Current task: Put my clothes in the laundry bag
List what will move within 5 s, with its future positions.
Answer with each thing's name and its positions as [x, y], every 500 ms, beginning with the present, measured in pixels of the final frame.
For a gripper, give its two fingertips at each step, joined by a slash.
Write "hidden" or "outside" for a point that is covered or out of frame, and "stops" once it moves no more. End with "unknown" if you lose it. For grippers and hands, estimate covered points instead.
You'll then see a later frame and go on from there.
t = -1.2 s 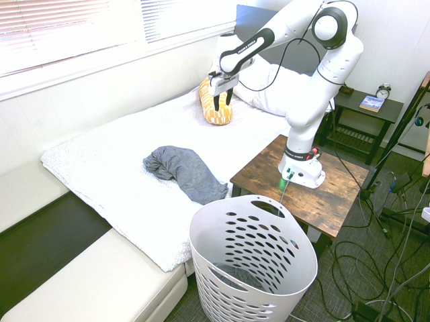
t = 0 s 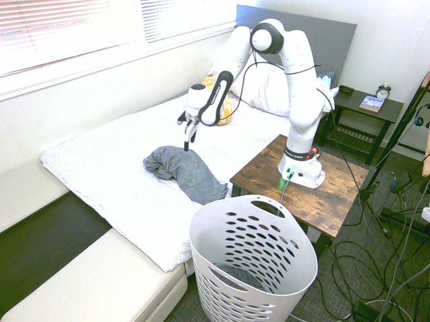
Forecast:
gray garment: [187, 173] [187, 173] [187, 174] [187, 174] [187, 173] [187, 172] [186, 166] [179, 153] [191, 149] [260, 182] [252, 229]
robot gripper: [186, 151]/[192, 142] [186, 175]/[189, 165] [189, 181]/[191, 172] [188, 179]/[189, 175] [185, 170]/[186, 166] [182, 161]/[184, 158] [178, 144]/[180, 141] [171, 119]/[173, 117] [191, 109]/[192, 106] [262, 127]/[260, 124] [261, 174]/[258, 168]

